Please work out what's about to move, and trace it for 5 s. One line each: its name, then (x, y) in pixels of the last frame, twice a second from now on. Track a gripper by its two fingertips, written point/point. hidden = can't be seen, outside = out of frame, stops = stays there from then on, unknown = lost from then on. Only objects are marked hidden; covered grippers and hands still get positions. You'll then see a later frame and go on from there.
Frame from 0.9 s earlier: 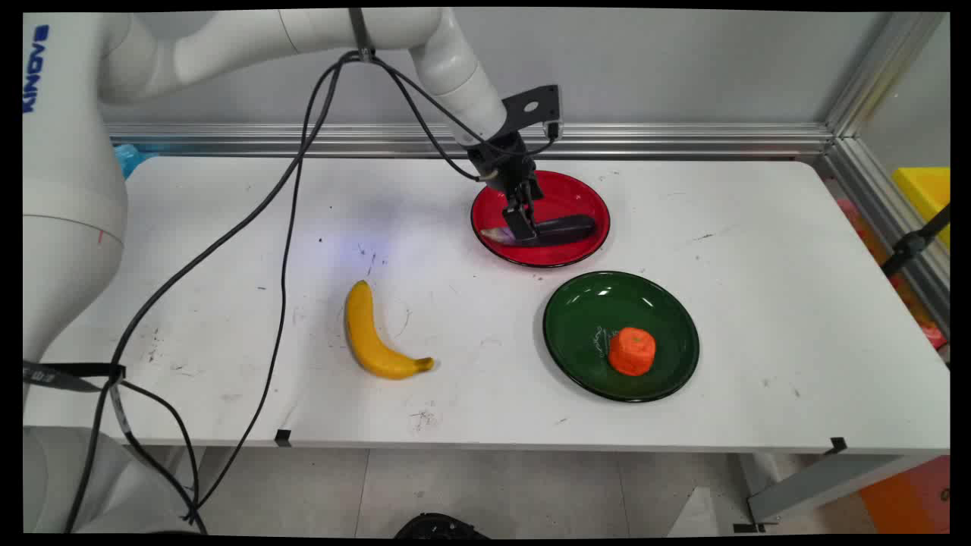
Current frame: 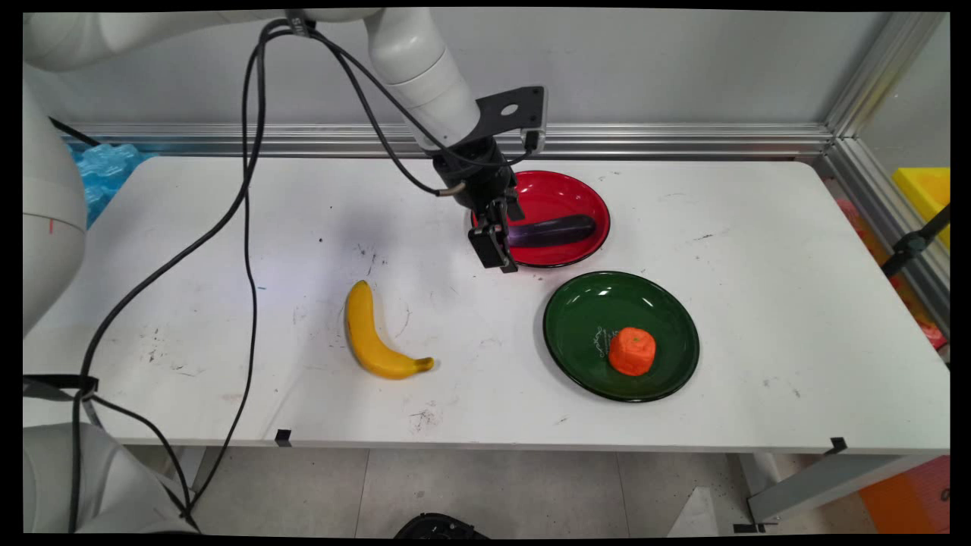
orange carrot piece: (633, 350) (633, 350) (633, 350) (633, 350) (633, 350) (632, 352) (630, 351) (624, 324) (608, 276) (583, 233) (560, 206)
black robot gripper: (492, 265)/(510, 271) (518, 285)/(538, 288) (578, 311)/(595, 312) (596, 333)/(610, 325) (614, 355)/(624, 337) (628, 370)/(635, 347) (631, 364)/(635, 345) (624, 335)/(629, 319) (605, 283)/(614, 273) (577, 237)/(590, 235) (554, 209)/(565, 209)

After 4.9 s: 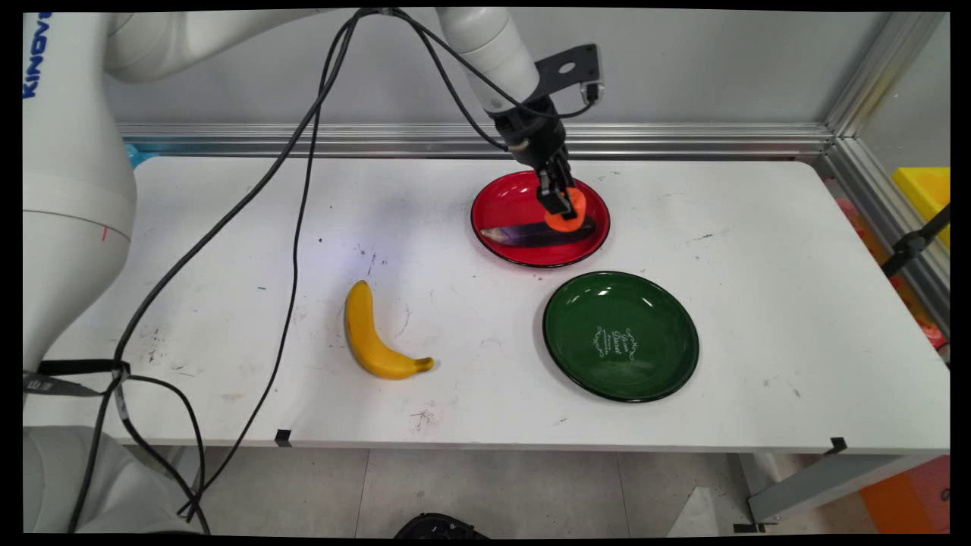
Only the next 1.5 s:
orange carrot piece: (564, 209) (547, 195) (537, 190) (533, 190)
black robot gripper: (558, 212)/(570, 212) (541, 201)/(552, 200) (531, 193)/(541, 193) (527, 194)/(538, 193)

